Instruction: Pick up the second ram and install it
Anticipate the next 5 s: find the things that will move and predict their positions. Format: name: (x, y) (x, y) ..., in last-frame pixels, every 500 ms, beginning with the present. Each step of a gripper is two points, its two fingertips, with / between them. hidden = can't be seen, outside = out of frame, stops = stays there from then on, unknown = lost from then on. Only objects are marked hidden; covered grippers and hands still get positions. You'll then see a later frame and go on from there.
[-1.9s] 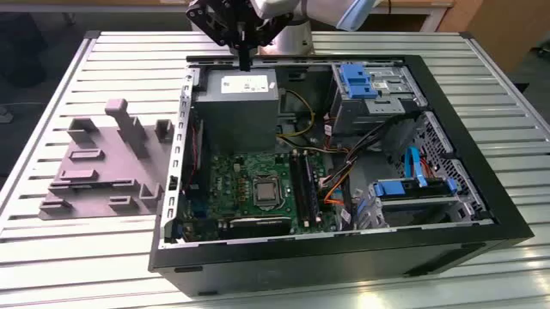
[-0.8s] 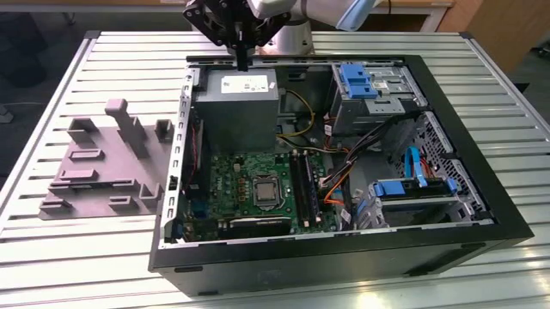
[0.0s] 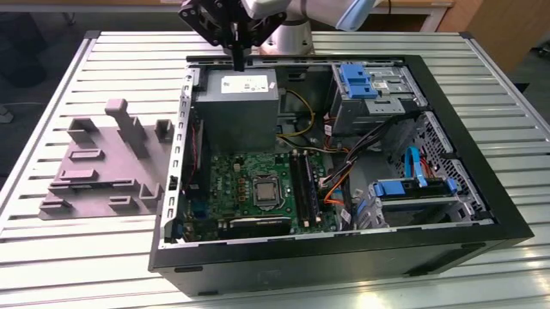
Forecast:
gripper: (241, 75)/(241, 75) (239, 75)/(239, 75) (238, 75)/(238, 75) (237, 75)/(237, 75) (236, 75)/(236, 75) (235, 75)/(235, 75) (234, 75)/(233, 75) (233, 75)/(232, 75) stops

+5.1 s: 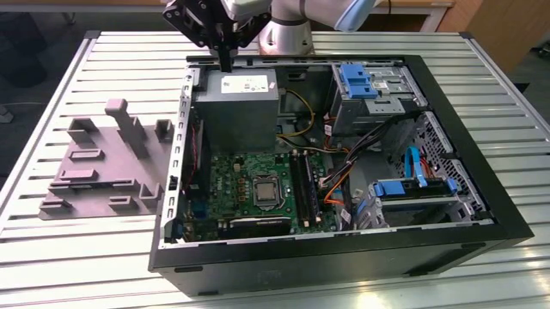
gripper: (229, 76)/(229, 76) (228, 76)/(227, 76) (226, 76)/(226, 76) (225, 76)/(225, 76) (224, 76)/(224, 76) (223, 76)/(222, 76) (222, 77)/(221, 77) (221, 77)/(220, 77) stops

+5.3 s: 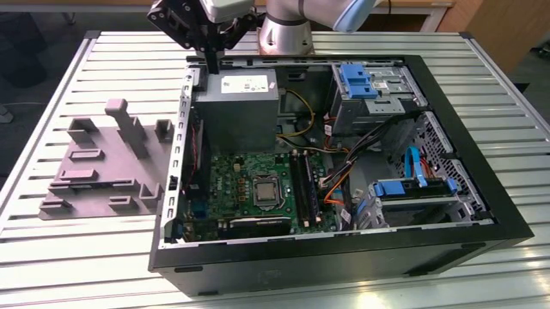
gripper: (217, 77)/(216, 77) (216, 77)/(216, 77) (215, 77)/(215, 77) (215, 77)/(214, 77) (214, 77)/(213, 77) (210, 78)/(210, 78) (209, 78)/(208, 78) stops

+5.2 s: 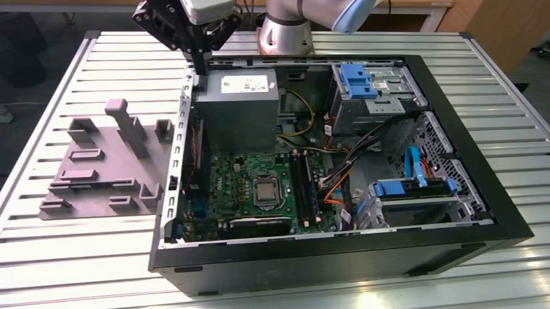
gripper: (205, 78)/(205, 78) (204, 78)/(203, 78) (202, 79)/(201, 79) (200, 79)/(199, 79) (198, 79)/(198, 79) (198, 79)/(197, 79) (196, 79)/(196, 79) (195, 79)/(195, 79) stops

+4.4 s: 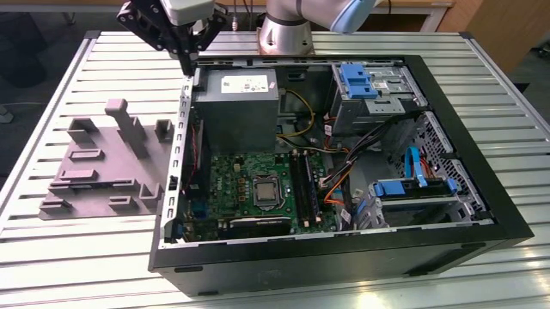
gripper: (193, 79)/(192, 79) (191, 79)/(191, 79) (190, 79)/(190, 79) (189, 79)/(189, 79) (188, 79)/(187, 79) (186, 79)/(185, 79) (182, 79)/(181, 79) (173, 79)/(172, 79) (163, 80)/(162, 80) (155, 80)/(155, 80) (149, 81)/(148, 81)

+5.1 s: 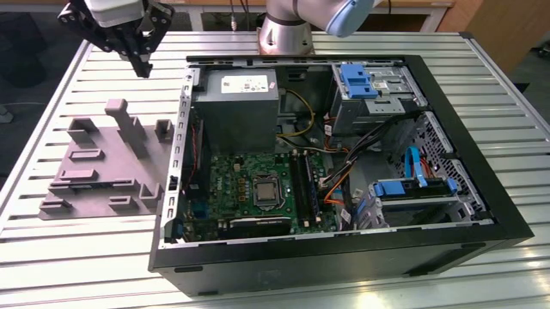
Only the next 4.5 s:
gripper: (147, 81)/(147, 81) (139, 85)/(138, 85) (124, 86)/(124, 86) (109, 87)/(109, 87) (100, 89)/(100, 89) (99, 89)/(99, 89) (90, 91)/(89, 91) (82, 96)/(82, 96) (76, 103)/(76, 103) (68, 108)/(68, 108)

